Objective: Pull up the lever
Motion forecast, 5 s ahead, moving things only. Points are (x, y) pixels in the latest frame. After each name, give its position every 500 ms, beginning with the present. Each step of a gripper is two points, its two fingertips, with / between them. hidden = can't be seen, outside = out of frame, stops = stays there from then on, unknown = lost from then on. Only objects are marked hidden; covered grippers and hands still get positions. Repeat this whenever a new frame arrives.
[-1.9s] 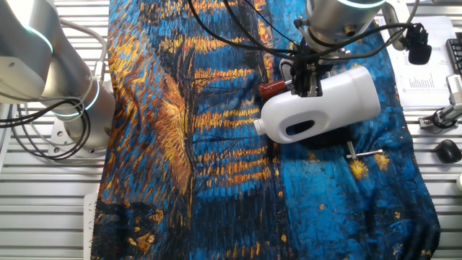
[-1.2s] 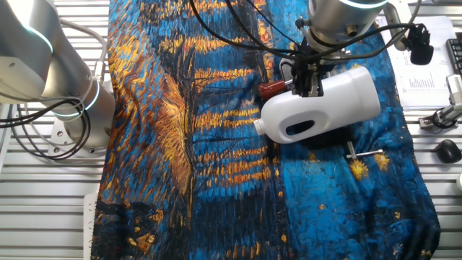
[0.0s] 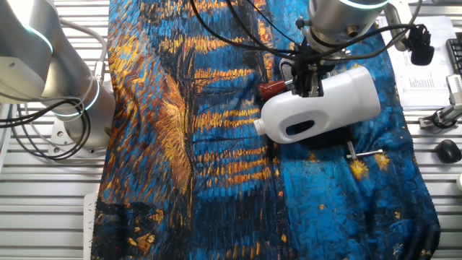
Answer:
gripper: (296, 92)/(296, 92) (296, 92)/(296, 92) (296, 92)/(296, 92) (296, 84)/(296, 84) (292, 71)/(292, 71) (288, 75)/(288, 75) stops

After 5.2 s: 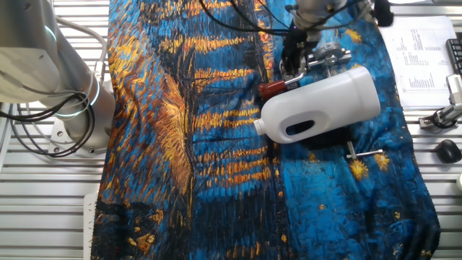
gripper: (286, 76)/(286, 76) (266, 77)/(267, 82) (264, 73)/(269, 91) (268, 74)/(272, 92) (267, 75)/(272, 93) (266, 77)/(271, 94) (265, 79)/(271, 96) (266, 85)/(270, 96) stops

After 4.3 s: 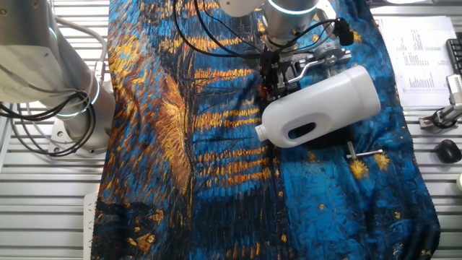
white plastic jug: (322, 107) (322, 107) (322, 107) (323, 107) (325, 106) (327, 106) (329, 105) stops
metal lever with red-brown wooden handle: (296, 76) (296, 76) (296, 76) (298, 74) (300, 73) (303, 70) (306, 67) (310, 64) (311, 62) (313, 60) (314, 57)
black C-clamp with silver screw: (339, 139) (339, 139) (339, 139) (341, 138) (343, 138) (345, 138) (347, 137) (349, 136) stops
gripper: (265, 86)/(269, 97) (265, 86)/(270, 96) (266, 85)/(270, 96) (266, 84)/(271, 95) (270, 80)/(275, 91) (274, 77)/(279, 87) (280, 71)/(284, 82) (282, 69)/(286, 80) (286, 64)/(290, 75) (287, 61)/(292, 72) (290, 58)/(295, 69)

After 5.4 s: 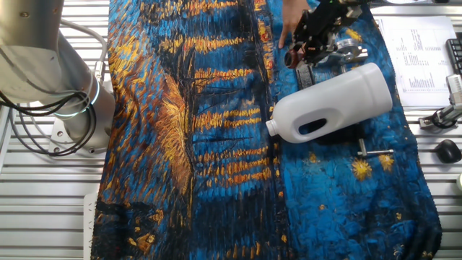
metal lever with red-brown wooden handle: (315, 56) (318, 53) (320, 50) (323, 48) stops
gripper: (293, 56)/(298, 67) (298, 52)/(303, 63) (305, 46)/(310, 58) (310, 42)/(316, 54) (312, 41)/(317, 53) (314, 40)/(319, 52) (315, 39)/(321, 53) (309, 28)/(321, 55) (293, 32)/(304, 55) (283, 43)/(293, 64) (279, 48)/(289, 69)

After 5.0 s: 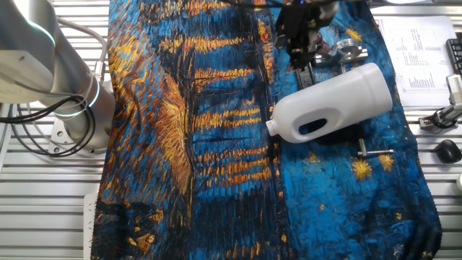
metal lever with red-brown wooden handle: (324, 47) (324, 47) (324, 47) (324, 47) (324, 47) (324, 47) (324, 47) (324, 47) (324, 47) (328, 45) (334, 43)
gripper: (279, 48)/(289, 69) (285, 51)/(291, 66) (291, 47)/(297, 61) (290, 46)/(296, 60) (293, 53)/(297, 63) (294, 55)/(297, 62) (298, 52)/(301, 58) (299, 49)/(302, 56) (301, 47)/(304, 54) (306, 45)/(309, 51) (315, 42)/(318, 48)

